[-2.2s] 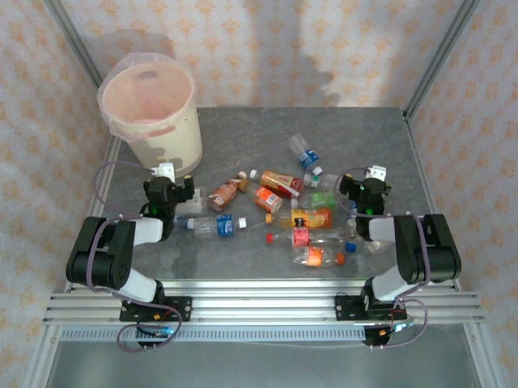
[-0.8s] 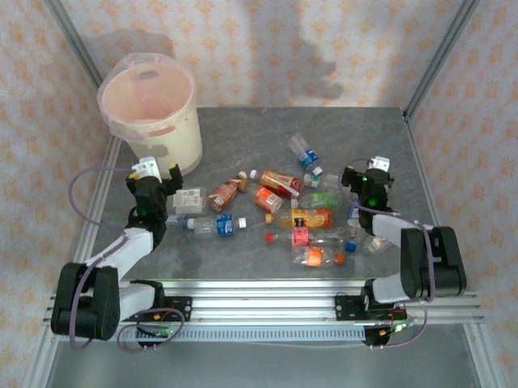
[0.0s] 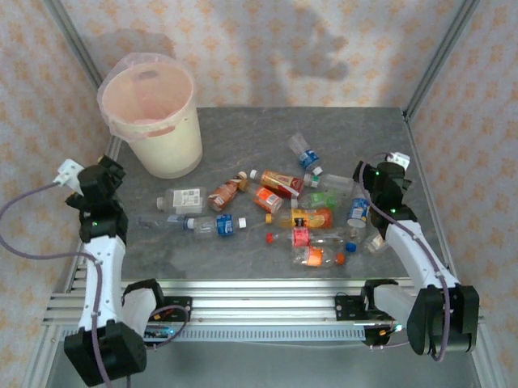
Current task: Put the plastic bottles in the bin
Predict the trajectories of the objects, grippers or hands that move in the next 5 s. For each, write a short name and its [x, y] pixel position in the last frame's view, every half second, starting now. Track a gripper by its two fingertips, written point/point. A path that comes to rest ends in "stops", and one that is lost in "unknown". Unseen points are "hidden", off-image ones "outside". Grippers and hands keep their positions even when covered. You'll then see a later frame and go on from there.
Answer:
cream bin with pink liner: [154, 114] [157, 113] [161, 111] [170, 108] [202, 106] [220, 107] [225, 108] [229, 108] stops
clear bottle with blue label: [305, 154] [305, 154] [305, 154] [305, 154] [305, 154] [305, 154] [305, 154] [305, 154] [308, 152] [312, 130] [298, 91]
robot's left gripper: [78, 188]/[101, 162] [73, 175]/[91, 148] [81, 149]/[96, 125] [112, 124]/[126, 108] [148, 114]/[166, 104] [165, 113]/[181, 106] [171, 115]/[188, 109] [176, 116]/[193, 110] [152, 124]/[171, 114] [114, 131]/[137, 113] [113, 159]/[135, 136]
robot's right gripper: [367, 165]/[396, 177] [368, 166]/[397, 179] [366, 164]/[395, 176] [360, 161]/[388, 173] [358, 162]/[385, 175] [328, 164]/[354, 170] [299, 147]/[324, 148] [294, 154]/[317, 153] [299, 154]/[314, 153] [304, 128]/[317, 126] [299, 67]/[315, 67]

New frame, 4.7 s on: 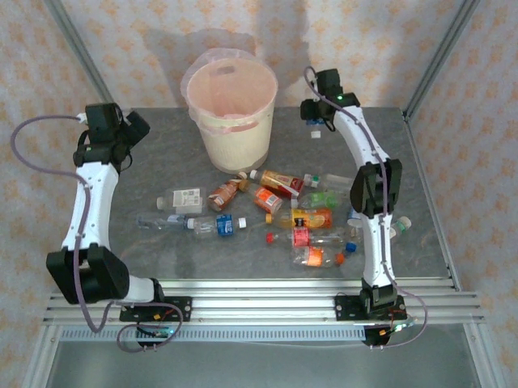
clear bottle with blue label: [314, 115] [283, 70] [252, 70] [240, 89] [238, 100] hidden hidden hidden hidden hidden hidden
robot's left gripper: [112, 145]/[136, 124] [115, 165]/[137, 141] [127, 177]/[147, 154] [128, 176]/[148, 153] [129, 176]/[150, 153] [129, 176]/[149, 153] [128, 186]/[148, 162] [128, 204]/[146, 178] [141, 241]/[156, 213] [140, 240]/[151, 212] [141, 236]/[151, 209]
robot's right gripper: [306, 112]/[320, 111] [278, 54]/[295, 54] [237, 57]/[253, 56] [226, 85]/[241, 83] [227, 102]/[241, 99] [224, 103]/[245, 99] [224, 96]/[252, 90] [253, 59]/[289, 53] [294, 134]/[329, 132] [310, 152]/[345, 154] [306, 156]/[340, 157]

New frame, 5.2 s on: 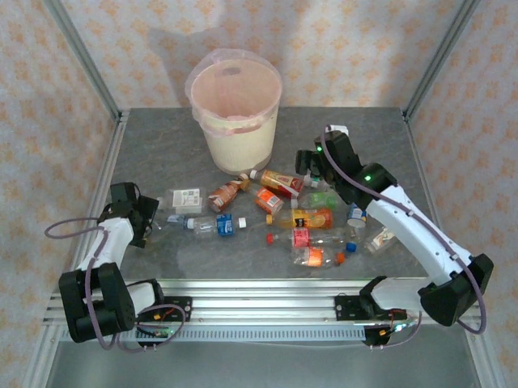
clear bluish bottle with white cap: [165, 222] [165, 222] [155, 198] [144, 173] [159, 127] [198, 76] [229, 84] [238, 98] [245, 106] hidden hidden
robot's left gripper: [142, 235]/[151, 208] [146, 233]/[152, 212] [143, 228]/[146, 215] [116, 193]/[120, 180] [121, 114]/[127, 101] [162, 49]/[171, 39] [211, 56]/[223, 54] [223, 79]/[236, 80] [218, 83]/[241, 85] [203, 74]/[235, 71] [141, 112]/[173, 95]
robot's right gripper: [305, 157]/[338, 159] [301, 159]/[334, 161] [300, 160]/[333, 161] [300, 161]/[332, 163] [303, 164]/[335, 168] [301, 164]/[332, 169] [297, 166]/[327, 173] [297, 166]/[326, 175] [298, 168]/[327, 177] [302, 165]/[331, 175] [305, 166]/[335, 175]

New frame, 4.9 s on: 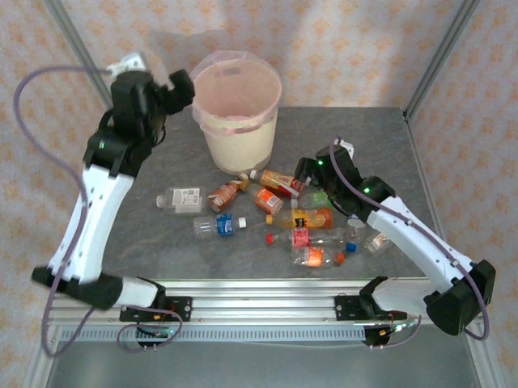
clear bottle with blue label: [219, 226] [219, 226] [219, 226] [219, 226] [221, 227] [227, 231] [231, 234] [232, 234] [231, 232] [231, 230] [230, 186]
robot's left gripper: [146, 92]/[180, 76] [150, 198]/[168, 172] [183, 235]/[197, 209] [193, 242]/[206, 216] [201, 244]/[213, 218] [201, 244]/[215, 218] [197, 217]/[224, 204] [210, 224]/[239, 228] [215, 231]/[241, 235] [219, 233]/[238, 236] [226, 196]/[245, 198]

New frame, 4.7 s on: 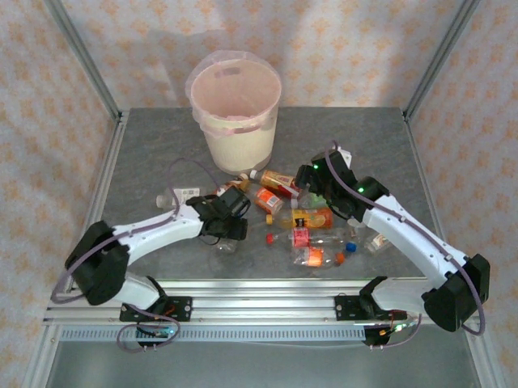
clear bottle with blue label: [231, 230] [228, 157] [225, 85] [227, 68] [231, 86] hidden hidden hidden hidden hidden hidden
robot's left gripper: [222, 227]/[240, 230] [223, 164]/[243, 167] [212, 77]/[233, 76] [214, 68]/[233, 66] [217, 88]/[236, 88] [213, 95]/[238, 94] [205, 93]/[236, 91] [163, 86]/[199, 76] [134, 161]/[161, 138] [159, 208]/[179, 184] [172, 215]/[187, 190]
robot's right gripper: [305, 175]/[335, 185] [310, 174]/[340, 184] [312, 173]/[341, 183] [313, 174]/[342, 185] [314, 179]/[343, 191] stops

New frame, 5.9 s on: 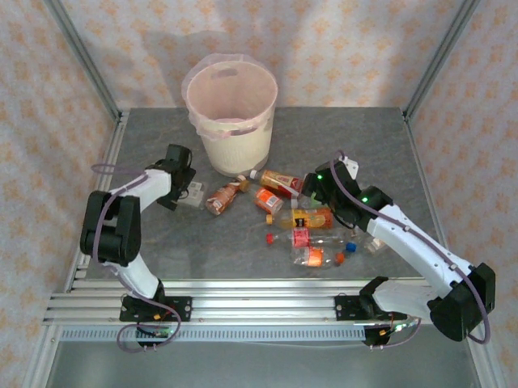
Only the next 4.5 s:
square clear bottle with white label: [185, 192] [189, 188] [185, 189] [177, 170] [189, 120] [201, 71] [230, 76] [238, 89] [240, 102] [241, 112]
robot's left gripper: [171, 200]/[184, 177] [171, 193]/[187, 172] [174, 198]/[188, 180] [151, 175]/[166, 156] [103, 115]/[122, 91] [163, 47]/[191, 37] [214, 51]/[242, 55] [219, 64]/[246, 72] [223, 79]/[249, 89] [222, 82]/[250, 93]

